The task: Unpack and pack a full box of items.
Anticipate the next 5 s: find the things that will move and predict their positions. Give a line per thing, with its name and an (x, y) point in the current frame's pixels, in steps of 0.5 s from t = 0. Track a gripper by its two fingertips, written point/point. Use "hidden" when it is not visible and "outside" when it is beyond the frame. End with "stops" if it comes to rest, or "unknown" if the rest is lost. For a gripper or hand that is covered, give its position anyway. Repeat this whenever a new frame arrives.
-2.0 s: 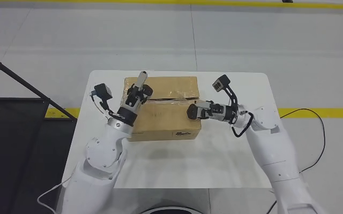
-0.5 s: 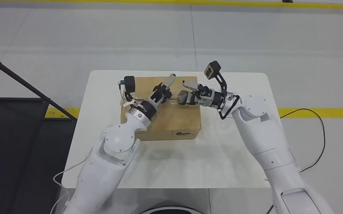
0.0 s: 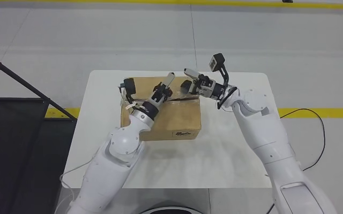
clear packing tape strip: (158, 100) (158, 100) (158, 100) (158, 100) (158, 100) (158, 100) (158, 100) (158, 100) (156, 95) (153, 88) (155, 85)
robot's left gripper: (165, 89)/(172, 73) (160, 88)/(162, 72) (118, 92)/(96, 82) (87, 115)/(52, 115) (90, 119)/(57, 117) (93, 119)/(60, 117) (92, 119)/(59, 117) (91, 119)/(58, 116) (91, 118)/(58, 116) (95, 108)/(60, 103) (116, 98)/(93, 83)
robot's right gripper: (186, 69)/(182, 87) (195, 72)/(194, 81) (195, 77)/(201, 81) (175, 74)/(199, 74) (165, 86)/(197, 80) (170, 89)/(185, 85) (169, 91)/(180, 88) (172, 92)/(182, 89) (169, 75)/(170, 75) (166, 58)/(166, 58) (179, 57)/(179, 57)

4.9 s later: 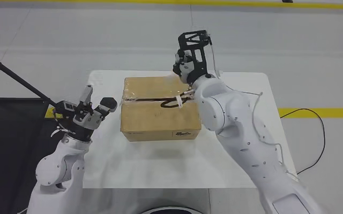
clear packing tape strip: (154, 85) (159, 89) (160, 91) (161, 91) (162, 94) (163, 96) (163, 99) (162, 101) stops
robot's left gripper: (113, 100)/(87, 86) (131, 95)/(121, 75) (141, 93)/(135, 73) (150, 96)/(148, 76) (158, 95)/(159, 75) (160, 94)/(160, 73) (159, 94)/(158, 73) (160, 96)/(161, 75) (161, 97)/(162, 77) (162, 98)/(163, 78) (130, 91)/(116, 73)
robot's right gripper: (176, 54)/(176, 54) (187, 68)/(187, 68) (191, 77)/(191, 77) (192, 75)/(193, 74) (195, 77)/(195, 77) (199, 81)/(199, 81) (200, 85)/(200, 85) (199, 86)/(199, 86) (196, 88)/(215, 86) (190, 80)/(203, 81) (172, 88)/(172, 88)

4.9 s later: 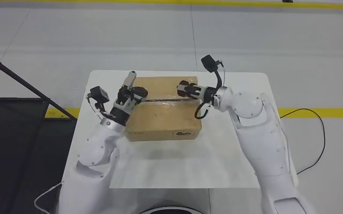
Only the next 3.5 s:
robot's left gripper: (142, 91)/(132, 72) (105, 101)/(83, 87) (108, 101)/(85, 87) (110, 101)/(88, 87) (112, 101)/(91, 86) (114, 100)/(93, 85) (112, 100)/(90, 85) (85, 103)/(56, 92)
robot's right gripper: (177, 86)/(177, 86) (156, 93)/(157, 93) (164, 99)/(164, 99) (179, 97)/(180, 97) (195, 96)/(195, 96) (197, 99)/(197, 99) (202, 96)/(202, 97) (226, 81)/(227, 84)

